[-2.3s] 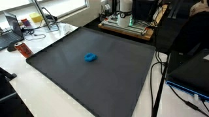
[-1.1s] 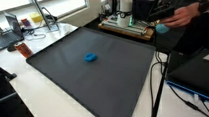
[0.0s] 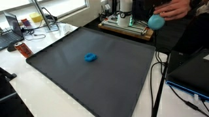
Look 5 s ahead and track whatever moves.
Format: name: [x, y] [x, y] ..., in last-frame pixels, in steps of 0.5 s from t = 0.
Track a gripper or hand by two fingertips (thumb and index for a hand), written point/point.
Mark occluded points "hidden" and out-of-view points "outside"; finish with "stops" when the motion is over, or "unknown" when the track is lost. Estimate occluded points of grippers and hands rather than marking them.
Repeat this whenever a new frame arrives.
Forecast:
teal spoon with black handle: [157, 17] [155, 13] [151, 12] [141, 13] [120, 14] [107, 14] [105, 14] [102, 21] [96, 33] [88, 43] [86, 50]
human hand: [158, 7]/[153, 13] [157, 3]/[152, 8] [165, 7]/[161, 11] outside outside outside outside outside outside outside outside
gripper: outside outside outside outside outside outside outside [102, 5]/[108, 6] [94, 19]/[99, 24] [86, 32]/[90, 38] [84, 41]/[87, 48]

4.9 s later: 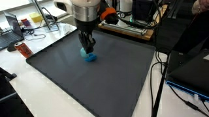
teal spoon with black handle: [86, 50] [85, 52] [85, 54] [84, 56] [85, 55] [85, 55] [85, 57] [86, 60] [84, 60] [85, 61] [84, 59]
gripper: [84, 40]/[87, 47] [83, 45]/[85, 52] [82, 47]/[85, 53] [84, 48]/[87, 55] [87, 50]/[89, 57] [89, 50]/[91, 57] [90, 53]/[92, 60] [91, 55]/[94, 62] [86, 55]/[90, 61] [84, 54]/[89, 60] [82, 50]/[87, 55]

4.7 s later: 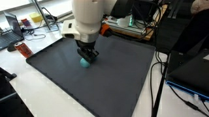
teal spoon with black handle: [85, 60] [83, 58] [82, 56] [81, 55] [81, 55] [82, 55] [83, 53] [84, 49] [85, 46] [82, 46] [80, 52]
gripper: [83, 53]/[89, 58] [80, 50]/[86, 53] [77, 47]/[82, 49] [76, 46]/[81, 47] [75, 46]/[80, 46] [77, 47]/[81, 46] [77, 48]/[81, 47] [80, 44]/[83, 42] [79, 40]/[82, 37] [76, 42]/[79, 37] [74, 48]/[76, 43]

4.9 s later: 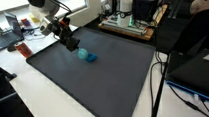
teal spoon with black handle: [80, 51] [78, 55] [76, 55] [77, 55] [79, 54] [78, 52] [79, 39] [83, 21] [83, 19] [82, 24] [84, 39]
gripper: [74, 47]/[76, 43] [73, 51]/[75, 47] [70, 50]/[72, 47] [73, 49]/[76, 46] [75, 46]/[79, 45] [75, 43]/[79, 42] [76, 29]/[80, 29] [79, 6]/[84, 4] [78, 5]/[84, 3] [77, 11]/[82, 10] [80, 28]/[85, 29]

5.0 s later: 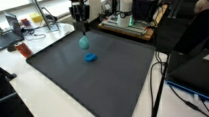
teal spoon with black handle: [84, 39] [85, 43] [87, 47] [88, 51] [88, 51] [89, 52] [90, 52] stops
human hand: outside outside outside [206, 7]/[206, 13] [206, 9]/[206, 14] [206, 10]/[206, 16] [207, 12]/[208, 17] outside outside outside outside
gripper: [80, 28]/[85, 29] [83, 36]/[88, 38] [85, 41]/[89, 43] [85, 42]/[89, 44] [85, 43]/[90, 45] [86, 43]/[90, 45] [86, 43]/[91, 45] [86, 43]/[92, 45] [87, 43]/[93, 45] [88, 42]/[93, 44] [87, 44]/[93, 46]

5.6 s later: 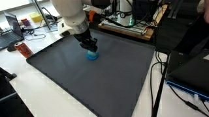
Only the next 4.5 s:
teal spoon with black handle: [91, 52] [91, 52] [91, 53] [90, 55] [89, 57] [88, 58] [85, 54] [82, 48] [78, 43] [78, 32]
human hand: [208, 17]/[207, 21] [208, 20]/[208, 25] [207, 25]/[208, 30] [207, 30]/[208, 35] [207, 35]/[208, 41] [206, 32]/[208, 38] outside outside outside outside
gripper: [86, 45]/[92, 48] [85, 46]/[91, 49] [85, 48]/[90, 51] [84, 49]/[89, 52] [82, 51]/[87, 55] [81, 54]/[86, 58] [82, 51]/[87, 55] [81, 45]/[87, 49] [73, 35]/[79, 38] [72, 20]/[78, 23]

